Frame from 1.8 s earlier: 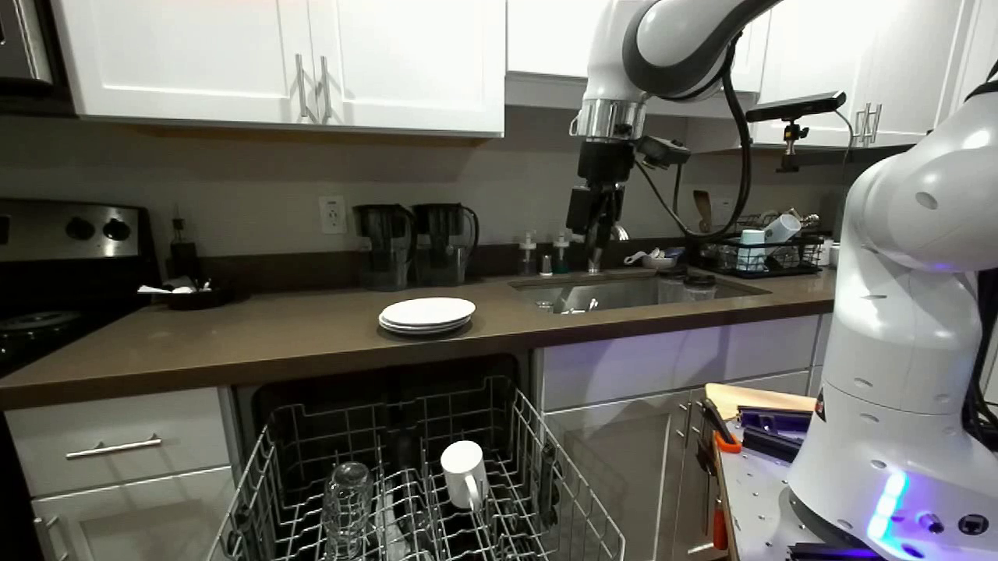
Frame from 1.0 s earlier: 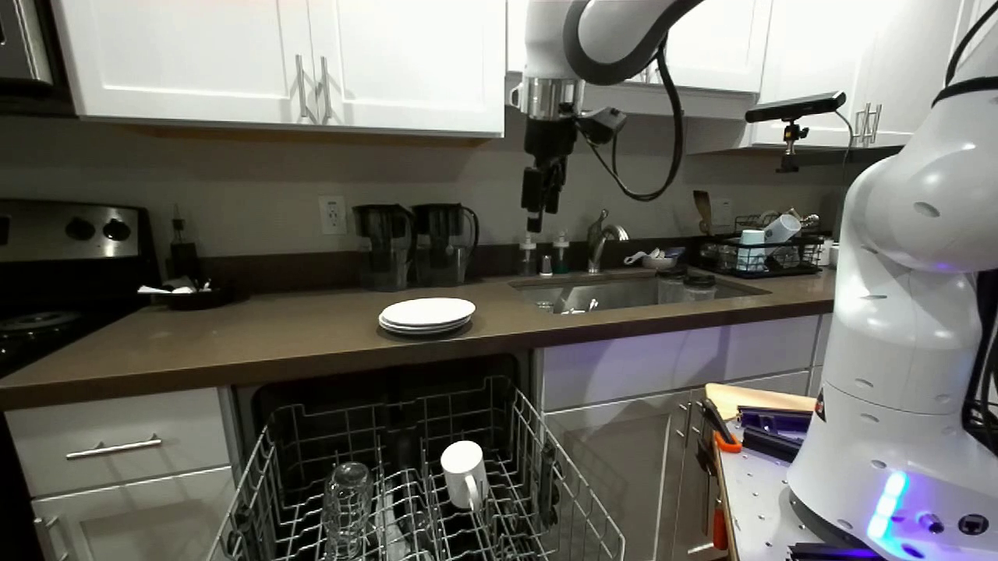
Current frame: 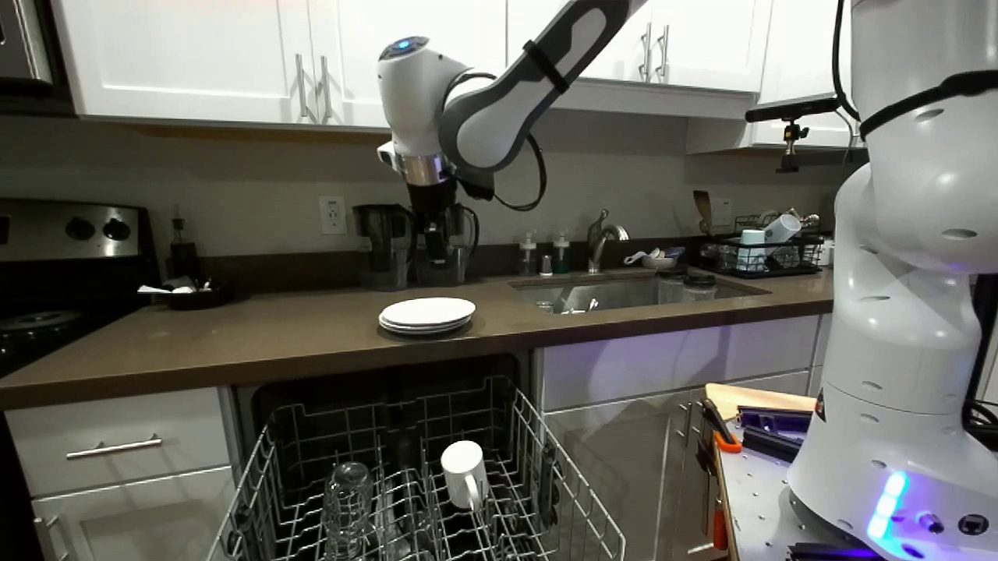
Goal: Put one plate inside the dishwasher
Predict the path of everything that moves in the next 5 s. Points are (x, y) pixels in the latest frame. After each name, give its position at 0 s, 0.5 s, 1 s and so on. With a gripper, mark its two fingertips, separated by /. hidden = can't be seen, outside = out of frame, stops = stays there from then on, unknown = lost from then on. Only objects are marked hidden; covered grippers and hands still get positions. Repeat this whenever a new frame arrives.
gripper: (445, 237)/(442, 268) (423, 260)/(422, 293) (427, 264)/(426, 297) (439, 271)/(436, 306) (439, 276)/(430, 312) (433, 278)/(421, 313) (426, 281)/(413, 316) (426, 285)/(414, 320) (420, 285)/(406, 320) stops

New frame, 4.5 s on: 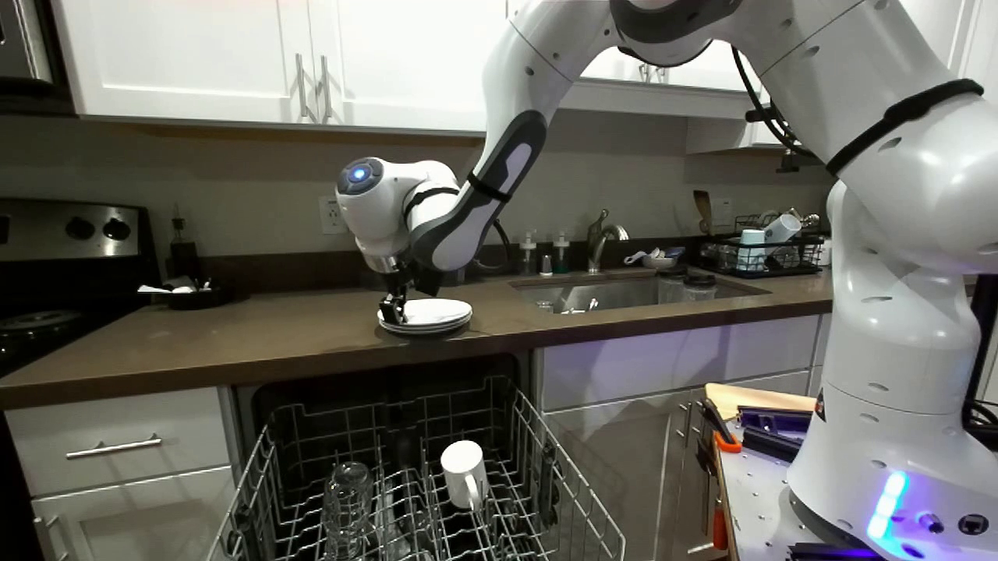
gripper: (416, 286)/(403, 320) (416, 285)/(402, 320) (413, 285)/(399, 319) (409, 285)/(395, 319) (410, 285)/(395, 319) (414, 271)/(401, 307) (403, 255)/(388, 292) (401, 270)/(387, 308) (399, 280)/(384, 317) stops

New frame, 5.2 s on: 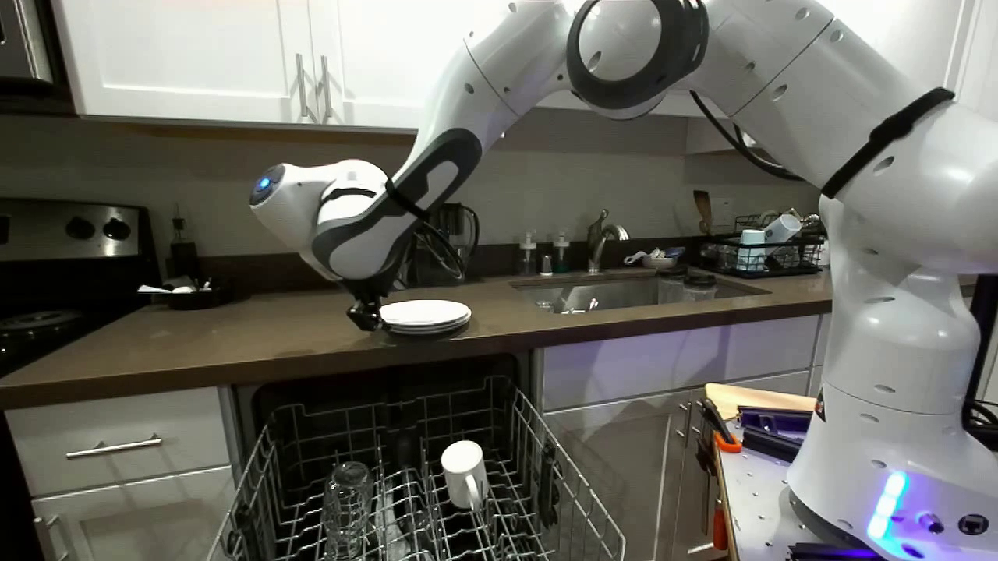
gripper: (402, 288)/(387, 326) (405, 297)/(395, 326) (404, 300)/(395, 327) (401, 311)/(398, 320) (399, 311)/(398, 314) (395, 311)/(394, 313) (390, 312)/(389, 315) stops

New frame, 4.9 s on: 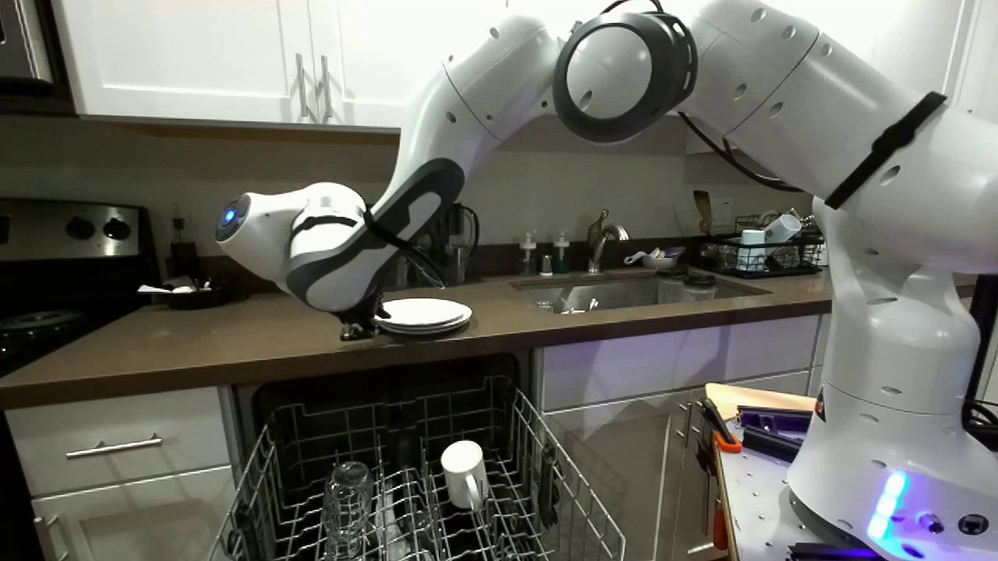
gripper: (387, 317)/(383, 331) (391, 315)/(388, 331) (393, 312)/(390, 326) (391, 312)/(391, 316) (391, 306)/(391, 309) (386, 299)/(386, 301) (379, 302)/(379, 304) (382, 313)/(382, 316) (388, 314)/(388, 317) (378, 323)/(378, 326) (375, 328)/(375, 331)

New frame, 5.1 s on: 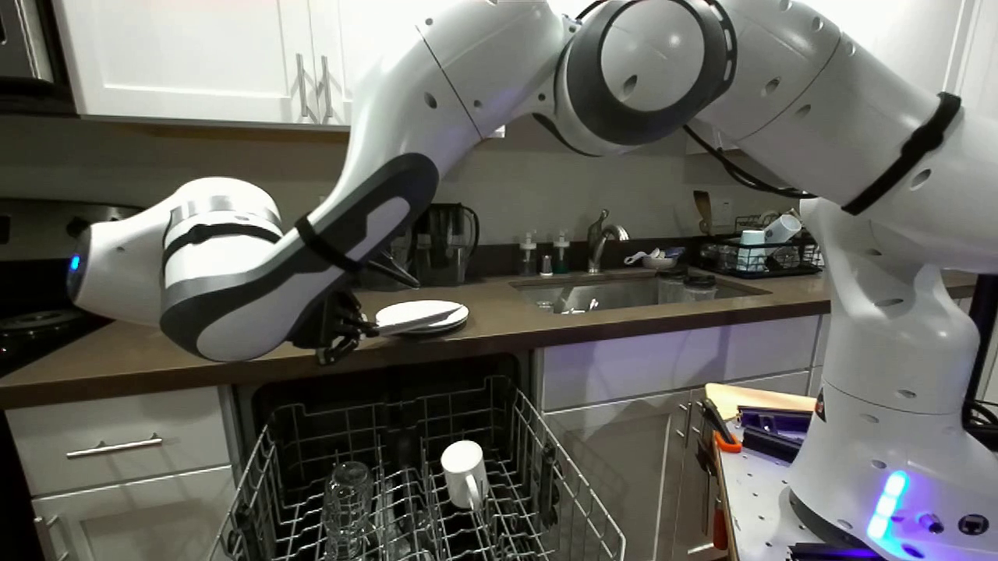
white plate: (410, 321) (396, 332) (382, 343) (370, 360) (363, 369) (368, 379) (357, 433) (348, 484) (352, 495) (351, 505) (332, 525)
gripper: (374, 328)/(374, 331) (359, 332)/(358, 335) (346, 341)/(346, 344) (338, 354)/(337, 357) (337, 361)/(337, 365) (343, 363)/(342, 366) (331, 414)/(330, 417) (330, 465)/(328, 469) (340, 471)/(338, 474) (343, 480)/(341, 484) (322, 503)/(321, 506)

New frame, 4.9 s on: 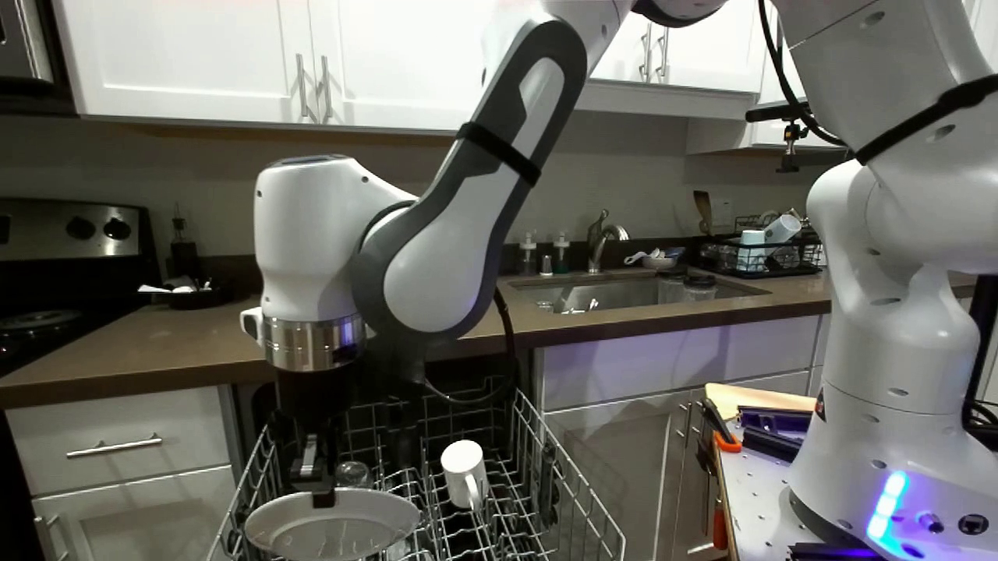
white plate: (332, 525) hidden hidden hidden hidden hidden hidden hidden hidden hidden (348, 559)
gripper: (326, 499)/(325, 502) (302, 532)/(301, 536) outside outside outside outside (341, 559)/outside (341, 559)/outside outside (343, 555)/(343, 558) (334, 534)/(334, 538)

